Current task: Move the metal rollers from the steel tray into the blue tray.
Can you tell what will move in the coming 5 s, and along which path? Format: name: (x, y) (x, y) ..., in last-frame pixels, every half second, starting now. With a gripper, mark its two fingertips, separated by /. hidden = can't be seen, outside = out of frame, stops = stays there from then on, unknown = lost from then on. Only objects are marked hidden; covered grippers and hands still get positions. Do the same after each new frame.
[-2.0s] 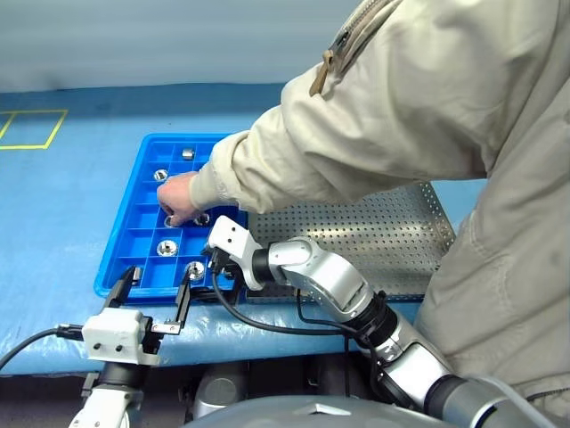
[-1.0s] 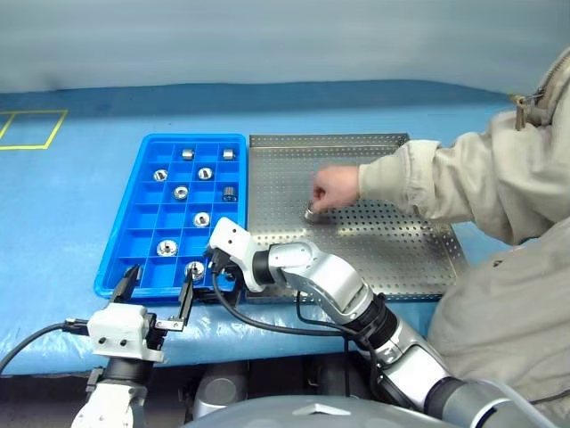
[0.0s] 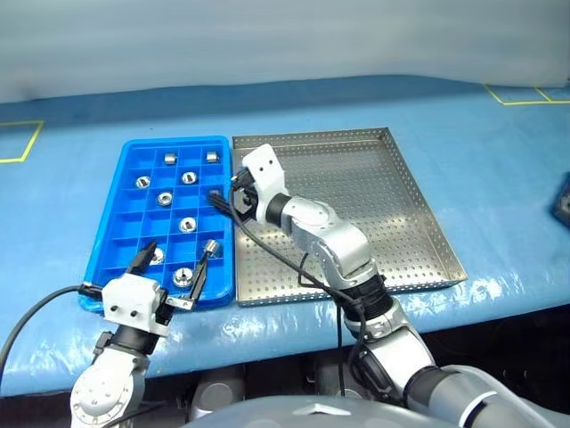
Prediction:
silver metal roller: hidden hidden (289, 220) (276, 206) (260, 187) (222, 170) (191, 205) (170, 207) (176, 227) (182, 247) (184, 248)
left gripper: (155, 241)/(207, 252) (172, 234)/(217, 250) (177, 234)/(222, 250) (164, 235)/(211, 248) (147, 237)/(197, 245) (125, 249)/(180, 252) (96, 269)/(156, 263) (91, 242)/(147, 233) (115, 239)/(157, 228) (139, 236)/(167, 223) (167, 242)/(181, 227)
right gripper: (209, 195)/(235, 177) (253, 201)/(279, 185) (271, 219)/(292, 202) (260, 208)/(279, 192) (248, 192)/(265, 176) (214, 178)/(230, 162) (184, 215)/(200, 197) (159, 218)/(179, 196) (166, 240)/(182, 215) (173, 261)/(184, 234) (176, 264)/(184, 235)

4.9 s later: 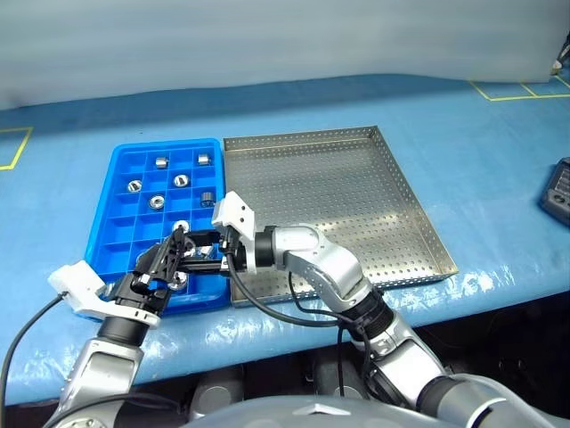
silver metal roller: (184, 248) (185, 249) (170, 244) (133, 233) (95, 221) hidden (118, 234) (121, 232) (125, 230) (131, 226) (130, 227)
left gripper: (166, 241)/(181, 226) (173, 245)/(181, 231) (162, 242)/(165, 228) (125, 233)/(125, 218) (89, 224)/(85, 207) (109, 232)/(113, 219) (79, 231)/(109, 212) (66, 240)/(113, 223) (57, 254)/(108, 234) (52, 258)/(104, 237) (54, 245)/(106, 226)
right gripper: (175, 264)/(184, 235) (176, 265)/(185, 236) (179, 266)/(189, 236) (187, 270)/(200, 233) (194, 273)/(210, 230) (203, 267)/(222, 228) (204, 269)/(223, 230) (200, 270)/(218, 229) (195, 272)/(211, 228) (187, 276)/(205, 230) (190, 272)/(208, 226)

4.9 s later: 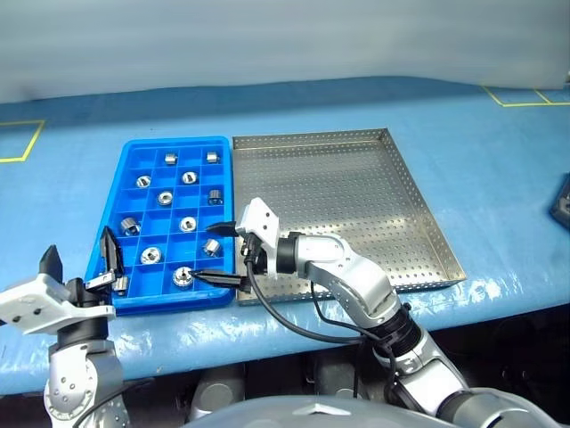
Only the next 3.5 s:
silver metal roller: (130, 226) (128, 228) (127, 228) (127, 228) (128, 228) hidden (107, 241) (107, 241)
left gripper: (53, 245)/(106, 226) (56, 243)/(108, 225) (58, 240)/(110, 222) (58, 237)/(110, 220) (61, 231)/(114, 217) (129, 220)/(175, 227) (186, 217)/(223, 239) (193, 219)/(229, 243)
right gripper: (189, 273)/(208, 226) (193, 268)/(211, 224) (194, 266)/(212, 223) (193, 265)/(211, 222) (197, 257)/(216, 217) (246, 242)/(270, 211) (282, 232)/(309, 208) (285, 227)/(313, 206)

